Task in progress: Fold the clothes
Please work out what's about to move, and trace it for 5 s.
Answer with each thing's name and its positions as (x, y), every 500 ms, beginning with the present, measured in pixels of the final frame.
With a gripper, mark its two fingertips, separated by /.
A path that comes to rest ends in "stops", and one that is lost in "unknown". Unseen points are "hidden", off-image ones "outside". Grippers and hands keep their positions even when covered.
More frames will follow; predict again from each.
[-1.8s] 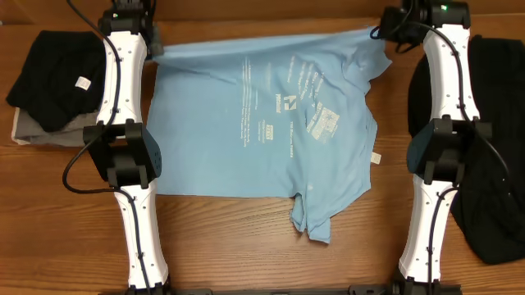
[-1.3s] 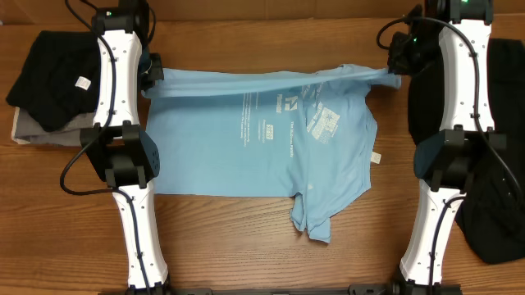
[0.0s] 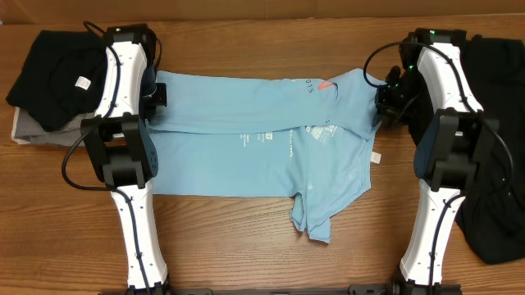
light blue T-shirt: (271, 139) (271, 139) (271, 139) (271, 139) (271, 139) (271, 139) (272, 140) (274, 141) (278, 142) stops
robot's left gripper: (148, 119)/(149, 119) (133, 117)/(163, 116) (122, 92)/(162, 88) (81, 35)/(134, 26) stops
robot's right gripper: (373, 125)/(386, 129) (373, 106)/(391, 110) (391, 84)/(415, 90) (406, 110)/(434, 117) (380, 138)/(397, 142) (366, 146)/(381, 150) (364, 142)/(370, 144) (379, 146)/(379, 146) (406, 137)/(406, 137) (406, 140)/(420, 144) (421, 89)/(448, 98)

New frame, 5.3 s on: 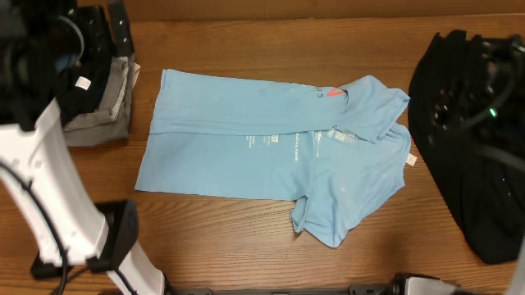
robot's left gripper: (64, 30)/(125, 22) (100, 92)/(150, 82) (137, 124)/(182, 117) (132, 161)/(171, 144) (131, 186)/(152, 165) (140, 189)/(150, 177) (143, 182)/(143, 181) (143, 181)/(143, 181) (143, 181)/(143, 181) (136, 174)/(136, 174) (134, 169)/(134, 169)
robot's right gripper: (432, 107)/(467, 118) (419, 173)/(451, 189) (358, 191)/(383, 206) (322, 195)/(354, 207) (322, 192)/(350, 203) (324, 194)/(349, 204) (335, 215)/(357, 228) (328, 232)/(345, 242) (336, 240)/(339, 242) (359, 234)/(359, 234) (365, 210)/(376, 217)

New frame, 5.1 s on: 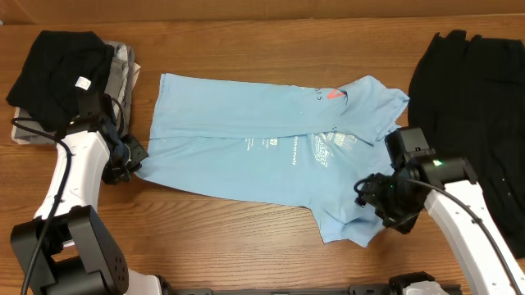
light blue T-shirt: (285, 147) (286, 147) (286, 147) (286, 147) (287, 150) (286, 148) (285, 140) (288, 136) (291, 135) stops
robot's left gripper: (134, 169)/(134, 169) (133, 167)/(134, 167) (133, 166)/(133, 166) (133, 166)/(133, 166) (133, 166)/(133, 166) (117, 155)/(117, 154) (111, 147)/(111, 147) (114, 135)/(114, 135) (136, 116)/(136, 116) (153, 109)/(153, 109) (141, 107)/(163, 97)
robot's right gripper: (359, 205)/(384, 221) (334, 208)/(359, 217) (326, 235)/(346, 244) (334, 237)/(351, 247) (344, 237)/(344, 237) (375, 225)/(376, 225) (371, 164)/(371, 164) (355, 124)/(355, 124) (354, 128)/(354, 128) (373, 128)/(374, 128) (365, 122)/(385, 129)

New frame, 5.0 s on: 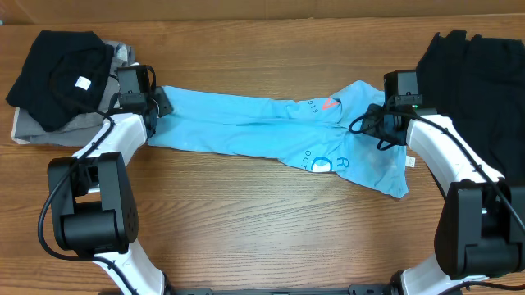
light blue T-shirt: (293, 134) (293, 134) (293, 134) (293, 135) (266, 130) (279, 131) (288, 133) stops
robot's left gripper: (141, 107)/(163, 97) (145, 114)/(180, 107) (155, 115)/(187, 112) (165, 124)/(166, 124) (133, 87)/(134, 87) (209, 84)/(209, 84) (249, 105)/(255, 107) (256, 108)/(276, 117) (215, 86)/(239, 95) (236, 103)/(252, 111) (244, 116)/(244, 117)
robot's right gripper: (365, 122)/(385, 129) (367, 112)/(398, 121) (368, 117)/(399, 125) (370, 117)/(394, 123) (365, 118)/(389, 125) (365, 118)/(389, 126) (364, 118)/(390, 126) (363, 116)/(390, 125) stops

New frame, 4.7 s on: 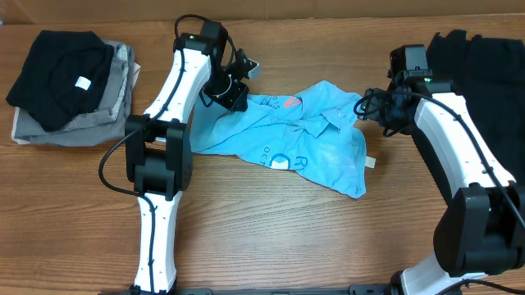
light blue T-shirt: (289, 134) (289, 134) (290, 135) (290, 135) (290, 135) (290, 135) (290, 134) (294, 132) (300, 130) (290, 130) (269, 133)
robot's left gripper: (244, 107)/(245, 107) (248, 125)/(249, 125) (254, 138)/(276, 152) (261, 106)/(286, 123) (226, 39)/(262, 57) (188, 36)/(229, 52) (183, 36)/(224, 51) (176, 35)/(218, 49) (159, 33)/(203, 44) (138, 34)/(183, 40) (142, 33)/(186, 39)
robot's right gripper: (363, 113)/(390, 122) (363, 112)/(390, 121) (363, 111)/(390, 120) (362, 109)/(390, 118) (337, 124)/(369, 137) (337, 125)/(361, 140) (333, 126)/(338, 129) (380, 132)/(380, 132) (347, 102)/(347, 103) (264, 110)/(265, 110) (228, 118)/(244, 117)

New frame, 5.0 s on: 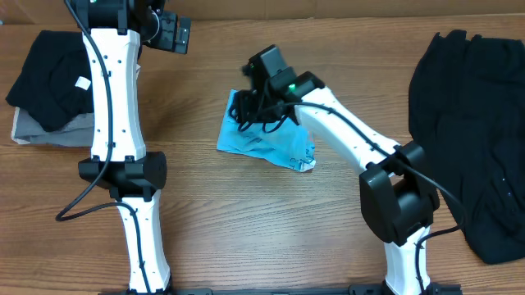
light blue T-shirt: (269, 133) (267, 129) (267, 129) (267, 129) (267, 129) (266, 132) (264, 136) (264, 137) (264, 137) (262, 135) (251, 122)
robot's left gripper: (142, 33)/(186, 39) (134, 30)/(178, 31) stops
robot's right gripper: (228, 118)/(244, 117) (230, 135)/(249, 130) (287, 101)/(313, 101) (276, 118)/(294, 117) (274, 126)/(274, 126) (211, 184)/(230, 174) (257, 120)/(276, 116) (244, 130)/(262, 119) (246, 129)/(256, 122) (244, 109)/(244, 109) (231, 71)/(231, 71)

